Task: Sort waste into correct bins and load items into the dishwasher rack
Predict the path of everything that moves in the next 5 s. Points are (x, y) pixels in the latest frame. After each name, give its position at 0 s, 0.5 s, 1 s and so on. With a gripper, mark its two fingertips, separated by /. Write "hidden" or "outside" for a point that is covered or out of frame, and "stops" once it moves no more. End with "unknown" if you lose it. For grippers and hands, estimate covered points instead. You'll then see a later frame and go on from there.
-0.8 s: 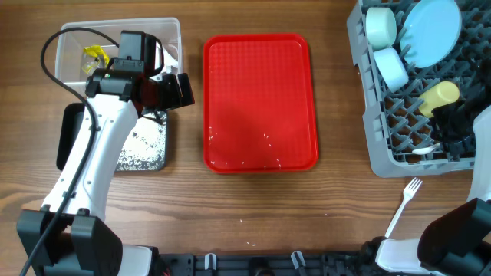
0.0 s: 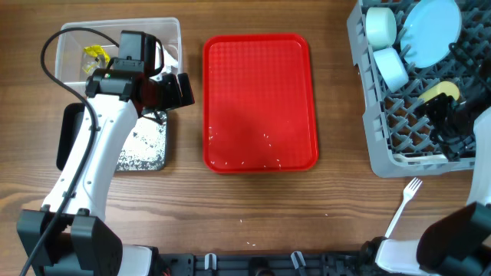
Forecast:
robot's left gripper: (152, 103)/(190, 94) (152, 103)/(190, 94) (152, 103)/(190, 94) (152, 103)/(190, 94) (152, 103)/(190, 94) (152, 103)/(190, 94) (152, 103)/(190, 94) (151, 68)/(191, 62) (147, 138)/(182, 138) (141, 146)/(177, 146) (138, 147)/(174, 146)
robot's right gripper: (420, 118)/(440, 146) (411, 130)/(443, 156) (370, 125)/(410, 134) (371, 104)/(411, 110) (339, 143)/(381, 130) (338, 146)/(379, 137) stops

